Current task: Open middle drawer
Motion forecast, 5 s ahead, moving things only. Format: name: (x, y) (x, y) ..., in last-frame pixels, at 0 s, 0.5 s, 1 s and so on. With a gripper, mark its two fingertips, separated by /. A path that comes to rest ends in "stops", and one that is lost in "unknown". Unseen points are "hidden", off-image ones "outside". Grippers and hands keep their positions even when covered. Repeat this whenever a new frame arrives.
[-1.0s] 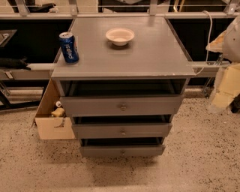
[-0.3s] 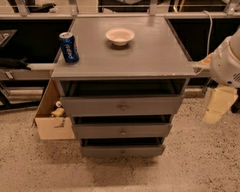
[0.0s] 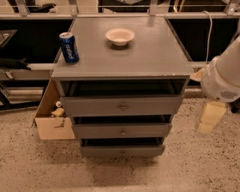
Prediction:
robot gripper: (189, 76)/(200, 135) (179, 94)/(193, 148) (168, 109)/(185, 157) (164, 115)/(180, 160) (159, 120)/(174, 163) (155, 124)/(169, 164) (150, 128)/(165, 163) (148, 124)/(160, 157) (147, 120)/(156, 153) (147, 119)/(153, 150) (145, 120)/(149, 146)

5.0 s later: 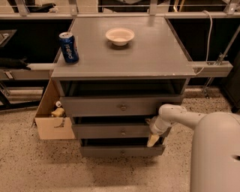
gray middle drawer with knob: (122, 127) (122, 128) (122, 131) (122, 133) (122, 133) (122, 133) (122, 133) (122, 133) (122, 133) (123, 135) (123, 141)
robot gripper: (145, 120)/(149, 146) (145, 122)/(146, 137) (145, 128)/(146, 139) (145, 131)/(146, 141) (145, 131)/(146, 141) (144, 129)/(146, 143) (143, 124)/(148, 148) (144, 123)/(151, 154) (143, 129)/(152, 160) (143, 134)/(151, 162) (145, 146)/(150, 164)

